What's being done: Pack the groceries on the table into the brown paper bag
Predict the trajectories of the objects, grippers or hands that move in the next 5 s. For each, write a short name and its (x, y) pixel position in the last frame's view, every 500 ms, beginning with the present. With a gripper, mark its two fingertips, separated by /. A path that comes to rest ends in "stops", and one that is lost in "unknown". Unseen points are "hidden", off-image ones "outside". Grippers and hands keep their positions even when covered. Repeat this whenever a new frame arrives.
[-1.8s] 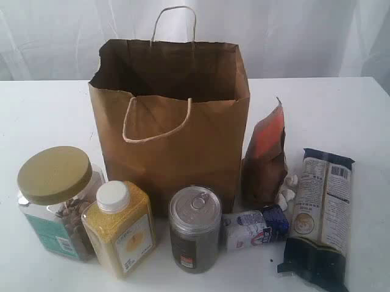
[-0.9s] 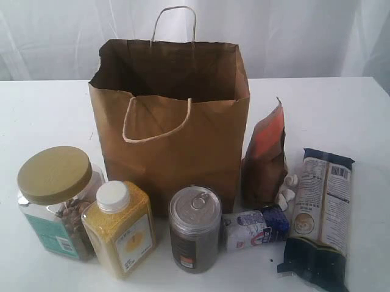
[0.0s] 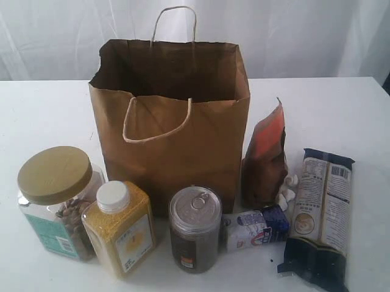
clear nut jar with gold lid: (62, 204) (62, 204) (62, 204) (62, 204) (62, 204) (62, 204) (62, 204) (62, 206) (59, 214) (50, 127) (39, 30)
robot's left gripper: outside (25, 113)/(31, 113) (29, 123)/(77, 120) (30, 121)/(78, 118) (21, 113)/(81, 113) (28, 131)/(88, 130) (38, 135)/(96, 142) (38, 136)/(97, 148) (38, 151)/(98, 158) (6, 54)/(72, 67) outside

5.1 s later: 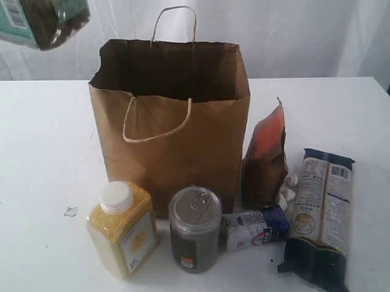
clear nut jar with gold lid: (37, 11) (102, 23) (145, 38) (148, 49) (150, 61) (152, 67) (153, 84) (153, 105) (154, 117) (154, 125) (155, 129)
robot's left gripper: outside outside outside outside outside outside (130, 17)/(188, 19) (132, 39)/(187, 44) (133, 36)/(188, 43) (137, 61)/(188, 71) (140, 61)/(191, 72)

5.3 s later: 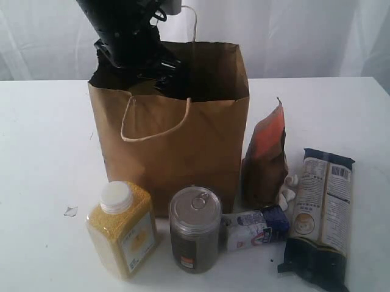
robot's left gripper: (140, 62)/(191, 71) (145, 64)/(197, 71) (145, 65)/(198, 68) (140, 50)/(195, 52) outside outside outside/(32, 153) (61, 161)/(119, 174) (99, 147)/(151, 163) (105, 156)/(156, 173) (94, 180)/(145, 200)

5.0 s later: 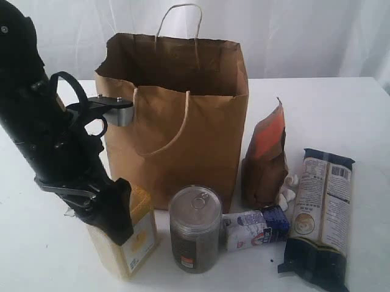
yellow grain bottle with white cap: (122, 230) (122, 230) (122, 230) (122, 230) (110, 236) (84, 250) (65, 244) (69, 158) (77, 64) (102, 9) (150, 13)
robot's left gripper: (94, 180)/(145, 200) (102, 169)/(154, 182) (106, 182)/(159, 192) (106, 182)/(159, 193) (112, 176)/(145, 185) (80, 201)/(112, 218) (69, 198)/(100, 218) outside/(16, 29) outside outside outside

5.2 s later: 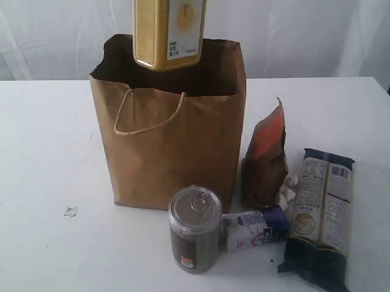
yellow grain bottle with white cap: (169, 15) (191, 28) (207, 51) (199, 64) (180, 66) (145, 70) (141, 74) (151, 78) (161, 75) (174, 76) (184, 85)
robot's left gripper: outside outside outside outside outside outside/(140, 5) (92, 0)/(129, 4) outside/(144, 5) outside (155, 8)/(192, 21) (153, 8)/(190, 21)

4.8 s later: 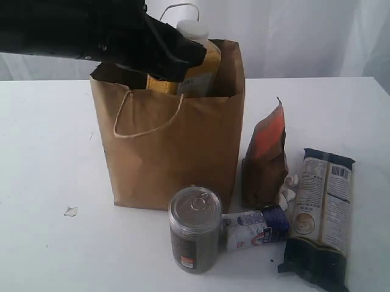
yellow grain bottle with white cap: (183, 78) (190, 108) (182, 82) (172, 63) (155, 67) (136, 75) (107, 92) (91, 107) (94, 109) stops
brown paper bag: (169, 121) (168, 124) (165, 125) (165, 125) (165, 125) (165, 125) (153, 121) (147, 119) stops
robot's left gripper: outside/(183, 4) (161, 42)/(195, 55) (140, 1)/(179, 10) outside outside outside outside outside outside outside outside

